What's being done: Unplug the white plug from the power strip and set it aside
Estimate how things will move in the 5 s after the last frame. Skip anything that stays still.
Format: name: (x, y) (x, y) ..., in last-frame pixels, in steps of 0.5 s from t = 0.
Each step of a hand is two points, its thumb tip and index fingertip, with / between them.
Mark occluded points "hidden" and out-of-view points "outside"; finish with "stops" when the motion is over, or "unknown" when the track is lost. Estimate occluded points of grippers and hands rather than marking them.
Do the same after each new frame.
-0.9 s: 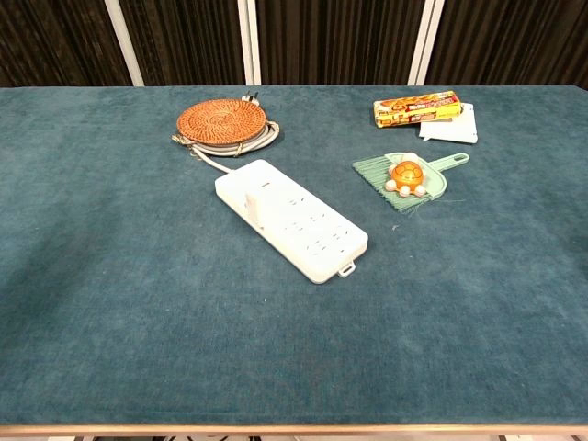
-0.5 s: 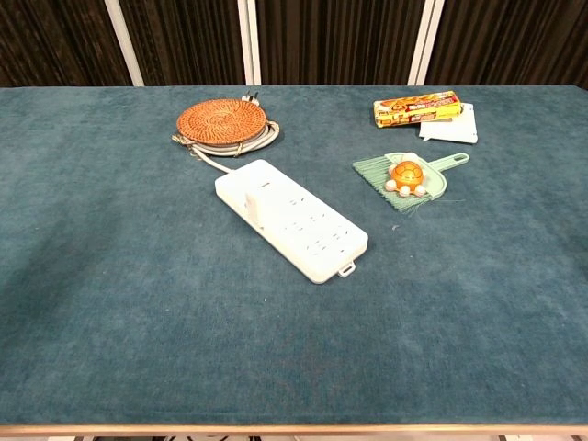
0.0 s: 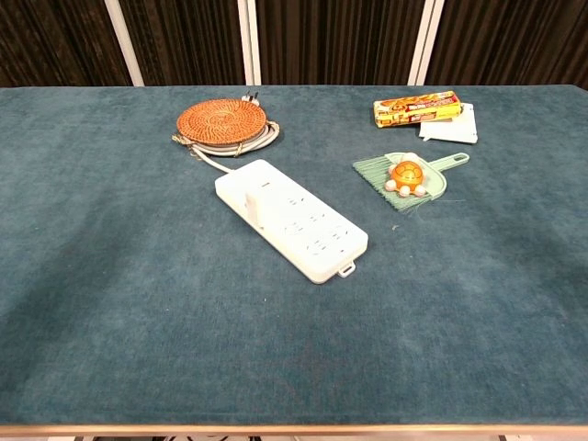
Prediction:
left robot hand: outside (61, 184)/(105, 39) (188, 183)/(244, 53) (239, 209)/(298, 95) (246, 218)/(303, 113) (255, 226)/(309, 129) (260, 228)/(308, 150) (258, 228)/(294, 173) (257, 232)/(289, 186) (262, 231)/(290, 190) (265, 227)/(291, 186)
right robot hand: outside (569, 231)/(496, 143) (449, 260)/(379, 209) (400, 282)/(338, 240) (379, 287)/(322, 246) (363, 290)/(308, 248) (358, 291)/(305, 248) (363, 292)/(308, 250) (365, 293)/(310, 251) (365, 293)/(311, 253) (366, 296)/(312, 256)

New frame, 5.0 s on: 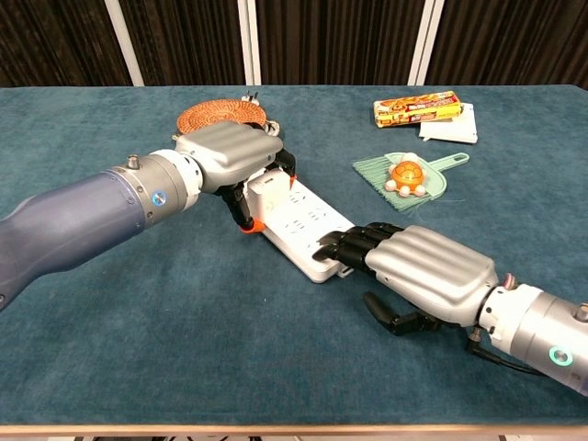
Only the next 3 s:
white plug: (269, 195) (272, 189) (281, 186) (299, 143) (268, 116) (175, 175) (153, 225)
left robot hand: (265, 227)/(291, 186) (265, 220)/(294, 177) (270, 217)/(303, 170) (294, 180)/(324, 124) (266, 156)/(294, 96) (168, 202)/(197, 149) (98, 227)/(129, 141)
right robot hand: (366, 296)/(312, 256) (364, 299)/(311, 258) (363, 301)/(311, 260) (361, 304)/(308, 265) (380, 257)/(324, 210) (479, 143)/(425, 81) outside

